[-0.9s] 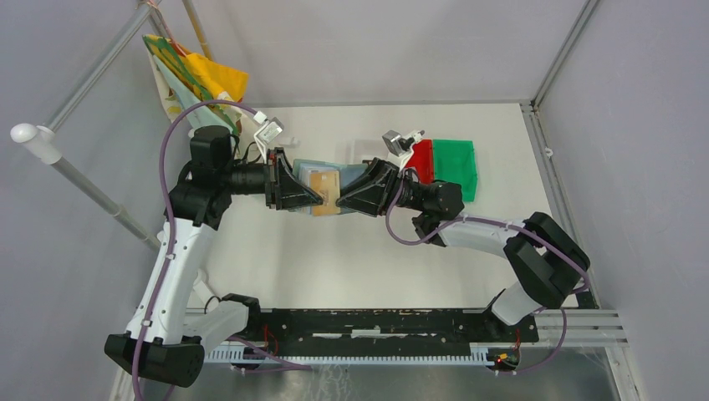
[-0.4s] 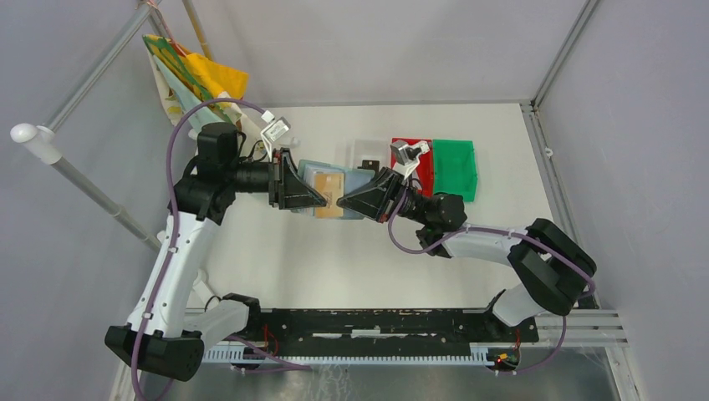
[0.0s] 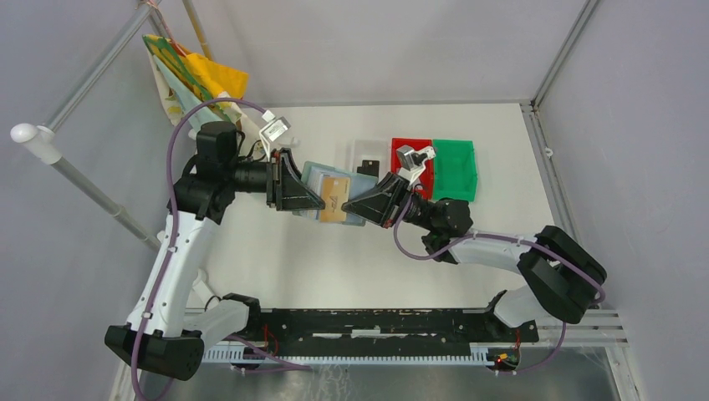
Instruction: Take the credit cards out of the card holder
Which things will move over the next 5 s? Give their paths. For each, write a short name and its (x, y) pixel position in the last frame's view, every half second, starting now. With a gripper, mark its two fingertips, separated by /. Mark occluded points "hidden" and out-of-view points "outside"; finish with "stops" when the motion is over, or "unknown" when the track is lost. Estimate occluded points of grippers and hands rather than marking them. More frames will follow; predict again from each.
pale green card holder: (338, 194) (340, 191) (337, 184) (338, 184) (339, 185) (337, 186) (335, 188) (335, 194) (335, 216) (342, 231) (339, 234)
gold credit card: (333, 199) (342, 196) (343, 191) (339, 191) (352, 193) (392, 172) (439, 144) (456, 168) (449, 178) stops
robot's left gripper: (325, 199)/(324, 203) (325, 195)/(325, 198) (325, 188)/(325, 191) (324, 188)/(324, 191) (324, 189)/(324, 192) (324, 188)/(324, 191) (321, 191)/(322, 194) (320, 197)/(321, 200) (320, 215)/(323, 220) (335, 231)/(338, 237) (334, 223)/(336, 232)
robot's right gripper: (342, 204)/(342, 204) (346, 204)/(346, 204) (352, 206)/(349, 202) (346, 197)/(344, 195) (358, 197)/(358, 197) (381, 188)/(381, 188) (444, 149)/(444, 149) (459, 172)/(459, 172) (450, 169)/(455, 170) (458, 146)/(477, 148) (454, 168)/(481, 170)

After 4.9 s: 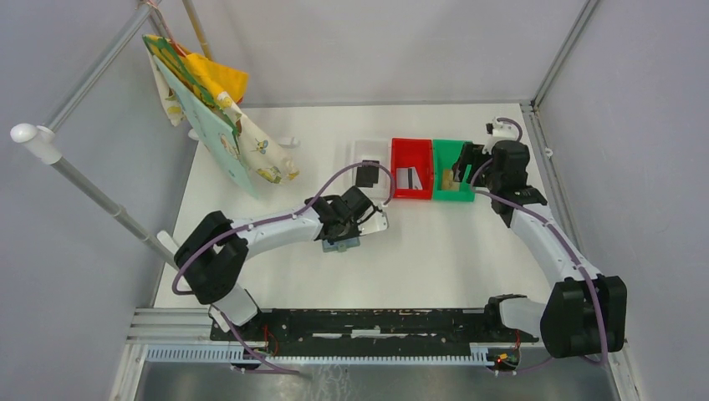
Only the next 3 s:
yellow and green patterned cloth: (213, 111) (213, 111) (213, 111) (202, 100) (207, 98) (210, 103) (213, 107)
robot's left gripper: (334, 225)/(336, 232) (346, 217)/(352, 245) (298, 198)/(315, 218) (265, 200)/(289, 205) (254, 188)/(281, 190) (252, 190)/(280, 191) (245, 191)/(273, 189)
robot's right gripper: (455, 166)/(480, 168) (458, 176)/(489, 180) (495, 205)/(525, 220) (511, 199)/(542, 215) (512, 188)/(544, 203) (490, 191)/(523, 198) (482, 192)/(516, 195)

